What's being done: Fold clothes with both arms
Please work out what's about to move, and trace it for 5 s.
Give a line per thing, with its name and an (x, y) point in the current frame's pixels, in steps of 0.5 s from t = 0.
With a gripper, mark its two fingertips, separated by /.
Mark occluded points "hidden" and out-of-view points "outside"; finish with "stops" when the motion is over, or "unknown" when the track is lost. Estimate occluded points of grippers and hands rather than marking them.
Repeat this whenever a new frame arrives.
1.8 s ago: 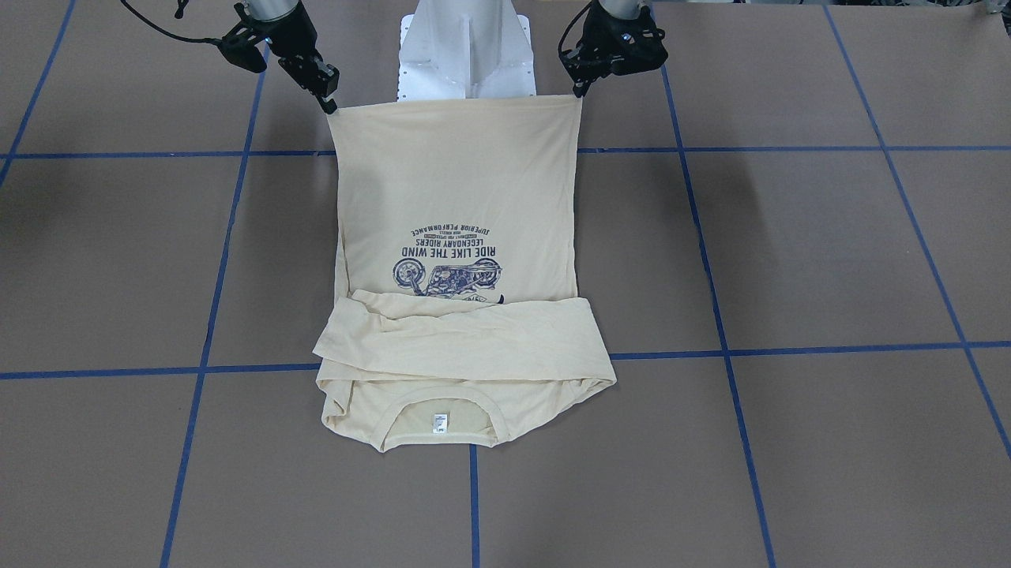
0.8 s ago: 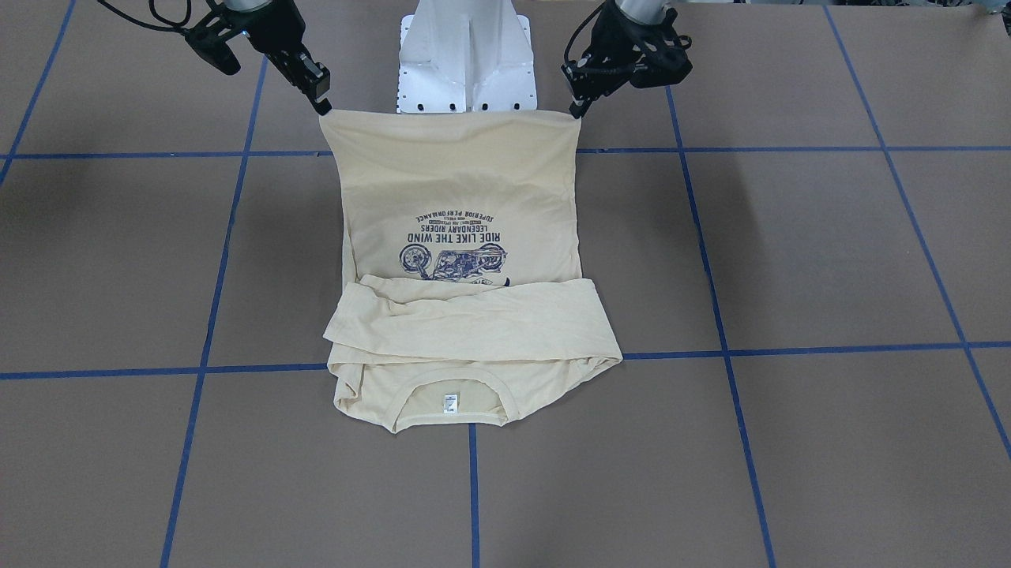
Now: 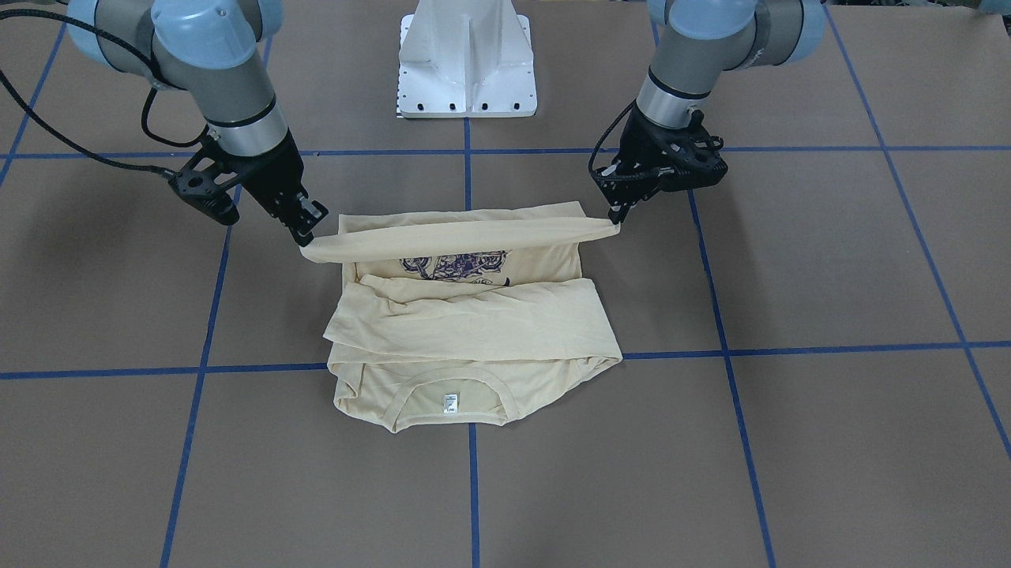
robot's left gripper: (614, 221)/(614, 221) (618, 279)/(618, 279) (618, 324)/(618, 324) (620, 338)/(619, 338) (620, 346)/(619, 346) (621, 352)/(620, 352) (625, 353)/(610, 356) (641, 334)/(591, 342) (645, 331)/(595, 339) stops
robot's right gripper: (307, 242)/(307, 241) (311, 291)/(311, 291) (313, 338)/(313, 338) (311, 360)/(311, 360) (311, 371)/(311, 371) (319, 375)/(312, 371) (337, 384)/(299, 360) (344, 335)/(296, 309) (368, 270)/(331, 246) (379, 270)/(347, 244) (372, 272)/(342, 247)

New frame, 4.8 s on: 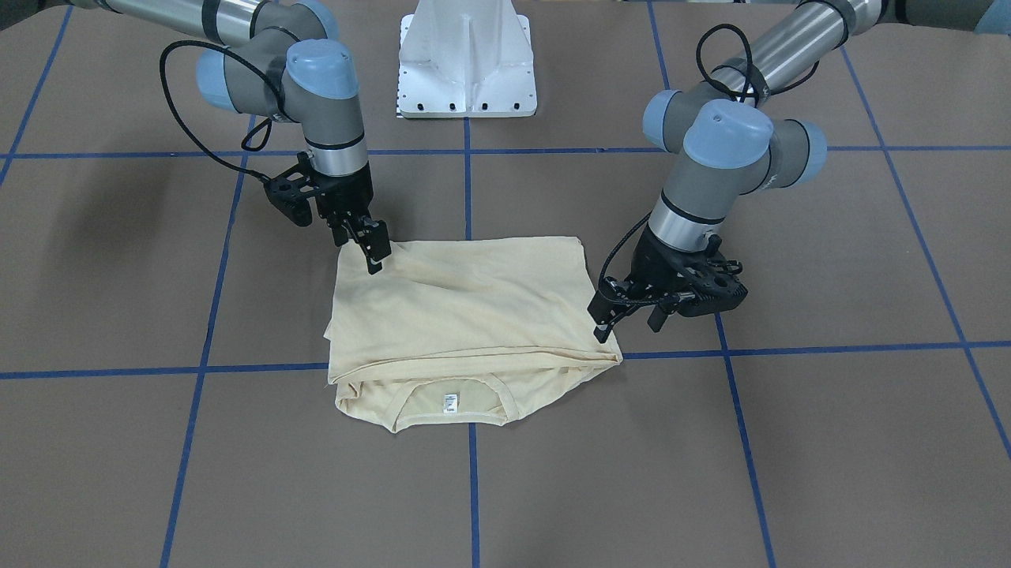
cream printed T-shirt: (466, 328) (466, 328) (466, 328) (463, 322) (451, 299) (439, 276) (432, 259) (429, 247) (427, 234) stops
robot's left gripper: (650, 331)/(600, 340) (650, 330)/(600, 339) (650, 330)/(600, 339) (649, 330)/(599, 339) (648, 330)/(599, 339) (642, 320)/(592, 327) (634, 281)/(585, 282) (599, 195)/(554, 192) (594, 177)/(552, 178) (573, 193)/(533, 198) (566, 212)/(539, 217)
robot's right gripper: (375, 272)/(344, 247) (371, 271)/(341, 246) (372, 268)/(342, 243) (366, 265)/(347, 249) (354, 248)/(353, 247) (358, 186)/(356, 185) (381, 113)/(380, 113) (380, 96)/(358, 83) (369, 144)/(334, 125) (355, 193)/(315, 173) (351, 204)/(311, 182)

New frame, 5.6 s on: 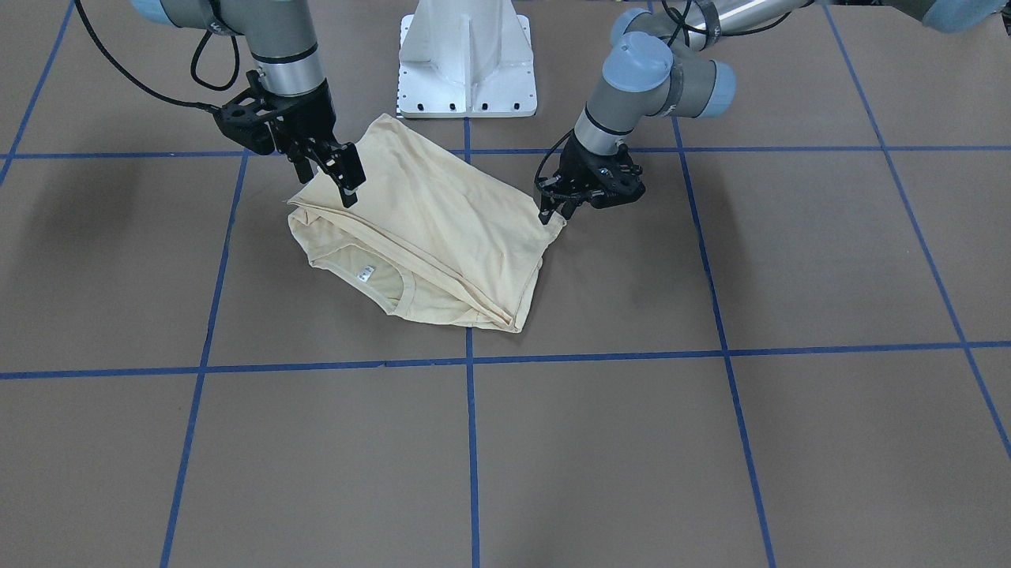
cream printed T-shirt: (427, 232) (427, 232) (433, 245) (440, 259) (447, 274) (454, 287) (461, 301) (468, 312) stops
robot's left gripper: (563, 218)/(541, 222) (551, 220)/(545, 221) (553, 227)/(552, 227) (559, 267)/(559, 267) (530, 331)/(530, 331) (538, 389)/(530, 390) (607, 366)/(560, 371) (633, 325)/(581, 330) (632, 322)/(580, 327) stops
robot's right gripper: (350, 206)/(310, 184) (350, 207)/(309, 185) (349, 207)/(309, 185) (347, 208)/(307, 185) (349, 207)/(309, 184) (353, 204)/(314, 182) (381, 186)/(344, 164) (411, 179)/(381, 157) (417, 191)/(390, 168) (423, 205)/(395, 183) (421, 212)/(396, 192)

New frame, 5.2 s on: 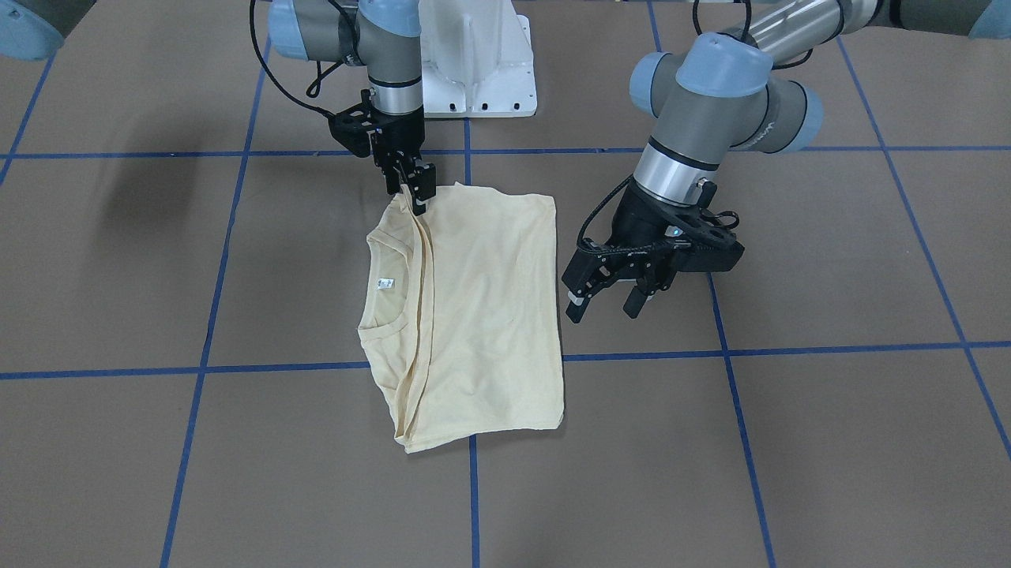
cream printed T-shirt: (468, 312) (468, 312) (468, 311) (466, 308) (460, 298) (455, 289) (452, 284) (452, 284) (452, 284) (452, 284) (449, 273)
robot's left gripper: (626, 317)/(573, 320) (624, 315)/(571, 318) (624, 314)/(571, 316) (627, 296)/(575, 297) (587, 224)/(542, 226) (555, 166)/(515, 173) (551, 164)/(515, 175) (547, 172)/(513, 183) (537, 173)/(510, 182) (527, 172)/(512, 177) (520, 173)/(519, 173)
robot's right gripper: (419, 215)/(395, 195) (415, 214)/(400, 201) (409, 208)/(408, 207) (399, 199)/(398, 197) (391, 180)/(389, 178) stops

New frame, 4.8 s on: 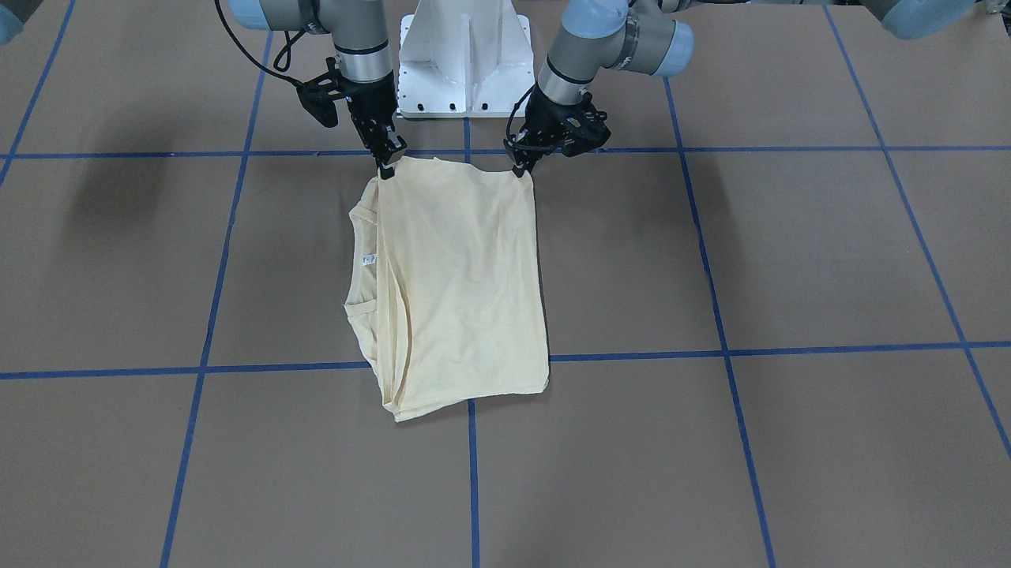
cream printed T-shirt: (452, 284) (446, 257) (440, 230) (438, 228) (438, 248) (438, 264) (440, 273) stops
robot's left gripper: (524, 173)/(514, 176) (519, 168)/(518, 168) (508, 119)/(508, 119) (506, 94)/(505, 94) (518, 152)/(517, 153) (526, 223)/(525, 223) (534, 259)/(534, 259) (573, 288)/(547, 293) (610, 273)/(563, 277) (691, 237)/(641, 229) (843, 203)/(784, 188)
robot's right gripper: (388, 179)/(386, 177) (384, 180)/(383, 178) (373, 147)/(372, 146) (363, 112)/(362, 111) (367, 183)/(365, 181) (360, 237)/(358, 236) (372, 297)/(370, 295) (371, 388)/(341, 362) (293, 412)/(249, 374) (158, 391)/(104, 369) (4, 353)/outside

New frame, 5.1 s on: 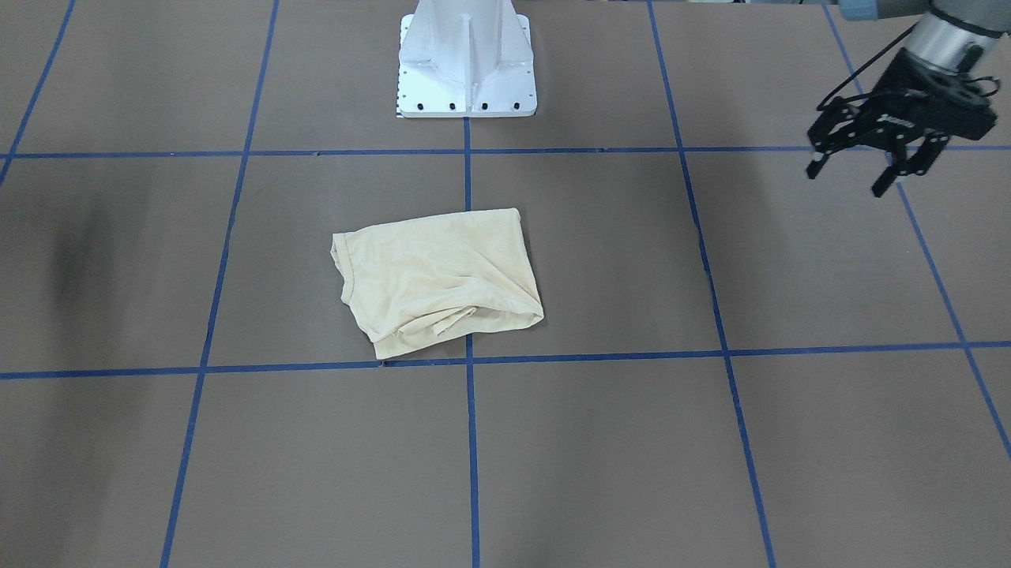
robot's left gripper: (867, 198)/(807, 181) outside/(948, 151) outside outside outside outside outside outside stops

